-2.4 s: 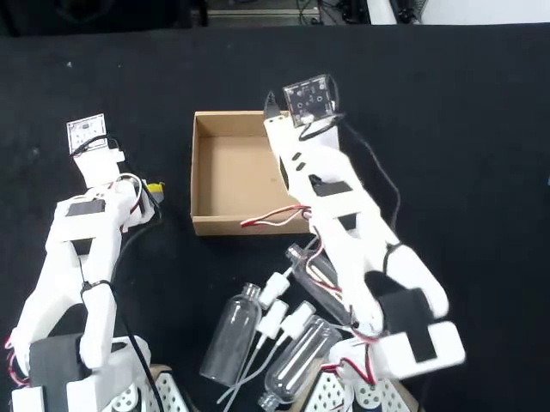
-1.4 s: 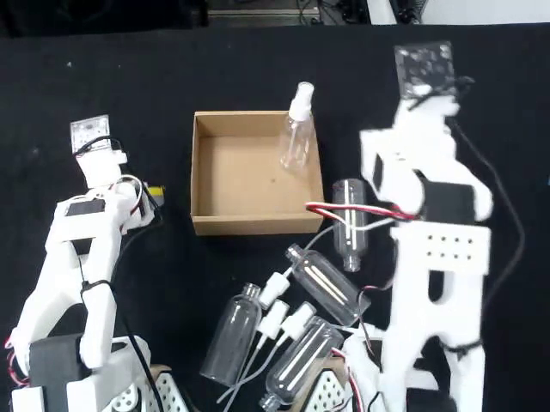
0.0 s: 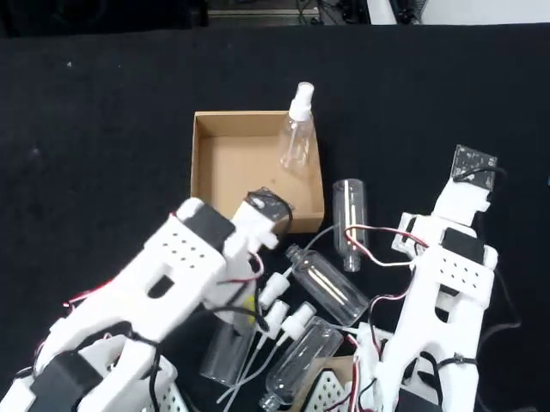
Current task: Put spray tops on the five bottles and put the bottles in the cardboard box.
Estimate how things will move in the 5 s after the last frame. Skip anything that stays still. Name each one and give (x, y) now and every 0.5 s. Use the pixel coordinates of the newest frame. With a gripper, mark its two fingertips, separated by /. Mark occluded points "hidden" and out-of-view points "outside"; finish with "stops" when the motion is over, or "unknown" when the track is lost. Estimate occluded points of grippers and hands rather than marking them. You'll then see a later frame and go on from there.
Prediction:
clear plastic bottle: (232, 335) (218, 331) (204, 327) (184, 320) (137, 305) (91, 289) (53, 276) (63, 262) (63, 260) (62, 257) (62, 255)
left gripper: (225, 319)/(258, 316) (211, 314)/(244, 318) (197, 309)/(231, 320) (176, 301)/(210, 319) (129, 285)/(162, 307) (82, 269)/(114, 295) (45, 256)/(76, 285) (57, 240)/(88, 270) (57, 239)/(91, 270) (58, 236)/(93, 264) (59, 235)/(96, 261)
right gripper: (427, 233)/(454, 240) (427, 234)/(453, 241) (426, 235)/(453, 242) (425, 235)/(452, 242) (424, 236)/(451, 242) (422, 236)/(450, 243) (421, 237)/(449, 243) (421, 237)/(449, 243) (421, 237)/(449, 243) (422, 236)/(449, 242) (414, 235)/(442, 238)

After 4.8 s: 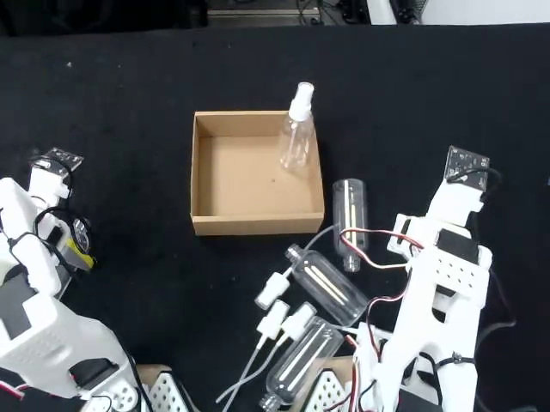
clear plastic bottle: (62, 256) (63, 255) (65, 254) (61, 256) (39, 266) hidden hidden hidden hidden hidden hidden
white spray top with tube: (260, 343) (260, 343) (260, 343) (260, 343) (260, 343) (260, 343) (260, 343) (259, 344) (254, 342) (245, 333) (237, 315)
left gripper: (58, 234)/(95, 261) (60, 236)/(98, 261) (62, 237)/(101, 261) (58, 242)/(98, 263) (33, 258)/(71, 275) (14, 272)/(52, 288) (7, 278)/(47, 295) stops
right gripper: (422, 235)/(449, 241) (402, 235)/(431, 233) (381, 236)/(412, 225) (345, 248)/(372, 227) (262, 296)/(270, 264) (264, 306)/(262, 274) (268, 304)/(263, 273) (275, 308)/(265, 278) (277, 304)/(265, 281) (272, 295)/(263, 276) (261, 276)/(260, 257)

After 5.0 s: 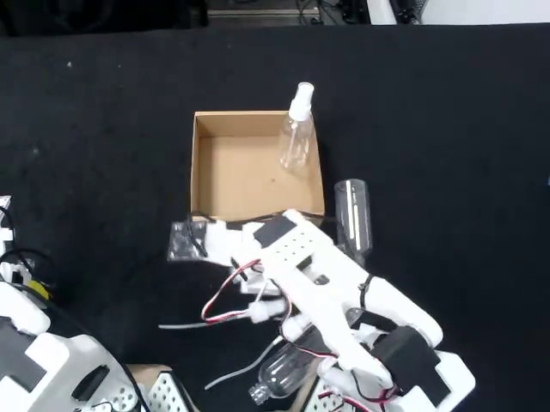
clear plastic bottle: hidden hidden hidden hidden hidden hidden hidden hidden hidden (103, 179) (138, 181)
white spray top with tube: hidden hidden hidden hidden hidden hidden hidden hidden (199, 117) (227, 99) (237, 96)
left gripper: (9, 276)/(48, 293) (9, 276)/(48, 293) (11, 278)/(51, 295) (13, 279)/(52, 297) (13, 279)/(52, 297) (14, 280)/(54, 298) (13, 275)/(52, 290) (15, 242)/(54, 248) (45, 193)/(87, 191) (86, 173)/(130, 171) (124, 168)/(169, 173)
right gripper: (261, 276)/(260, 257) (210, 276)/(217, 259) (206, 286)/(211, 269) (211, 294)/(212, 276) (215, 296)/(215, 278) (201, 280)/(203, 262) (161, 233)/(172, 215) (145, 170)/(168, 152) (172, 112)/(208, 94) (201, 88)/(243, 71) (214, 85)/(261, 72)

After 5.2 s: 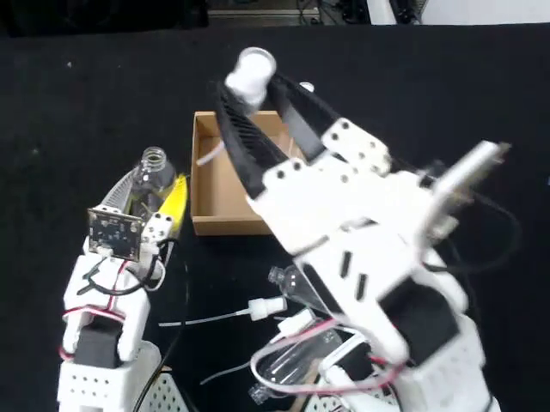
clear plastic bottle: (152, 182) (180, 185) (202, 187) (202, 187) (202, 187) (203, 186) (162, 178) (142, 166) (158, 145) (183, 129) (213, 137)
white spray top with tube: (242, 94) (240, 90) (234, 90) (217, 109) (207, 148) (206, 163) (137, 154) (99, 146) (115, 123) (151, 102) (204, 112)
left gripper: (139, 167)/(184, 174) (166, 164)/(211, 175) (188, 161)/(233, 175) (188, 161)/(233, 175) (188, 161)/(233, 175) (188, 161)/(232, 174) (137, 159)/(179, 154) (110, 152)/(154, 138) (126, 132)/(171, 117) (155, 116)/(199, 103) (196, 118)/(239, 119)
right gripper: (219, 84)/(268, 72) (217, 79)/(266, 67) (212, 79)/(260, 66) (193, 99)/(235, 80) (177, 131)/(215, 99) (227, 141)/(257, 111) (337, 149)/(371, 138) (377, 163)/(408, 164) (371, 171)/(398, 174) stops

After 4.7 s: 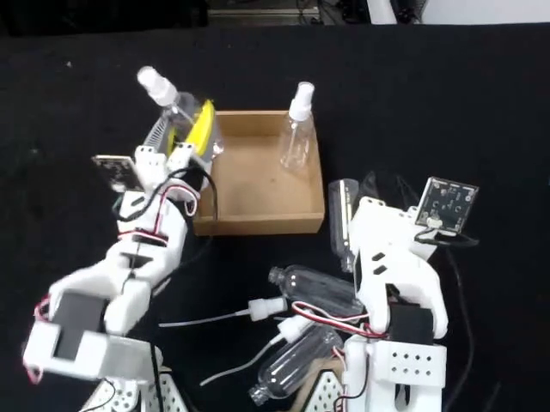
clear plastic bottle: (193, 125) (213, 141) (211, 148) (207, 147) (201, 146) (194, 148) (190, 145) (192, 132) (194, 118) (196, 116) (198, 116)
white spray top with tube: (167, 97) (203, 116) (203, 124) (197, 124) (191, 124) (184, 126) (180, 124) (182, 109) (185, 94) (187, 92) (189, 92)
cardboard box: (256, 173) (256, 173) (256, 173) (256, 173) (254, 173) (250, 173) (246, 174) (246, 174) (246, 174) (246, 165) (246, 165)
clear bottle with white spray top: (297, 130) (297, 130) (297, 130) (297, 130) (296, 130) (293, 132) (290, 133) (290, 133) (290, 133) (286, 121) (286, 121)
left gripper: (167, 113)/(210, 100) (195, 122)/(238, 123) (194, 131)/(235, 130) (189, 129)/(230, 128) (183, 129)/(224, 127) (176, 131)/(218, 128) (171, 128)/(214, 124) (173, 115)/(215, 111) (178, 101)/(218, 99) (180, 98)/(217, 96) (181, 97)/(221, 96)

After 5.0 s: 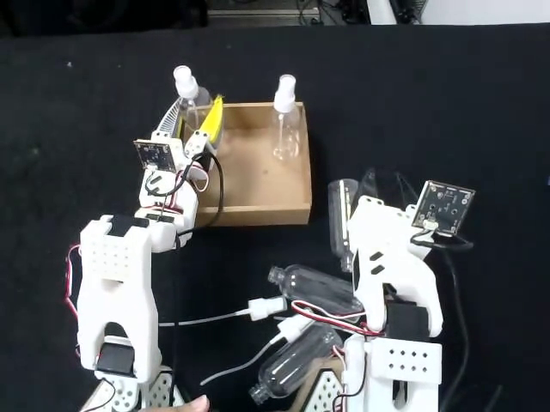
white spray top with tube: (189, 92) (191, 93) (193, 94) (193, 94) (193, 94) (193, 94) (193, 94) (198, 95) (200, 94) (200, 94) (200, 100)
left gripper: (181, 97)/(221, 96) (182, 96)/(223, 96) (183, 95)/(224, 97) (183, 95)/(224, 97) (183, 95)/(224, 97) (183, 95)/(224, 97) (183, 95)/(224, 97) (186, 94)/(228, 97) (187, 93)/(227, 95) (187, 93)/(231, 97) (187, 94)/(237, 100)

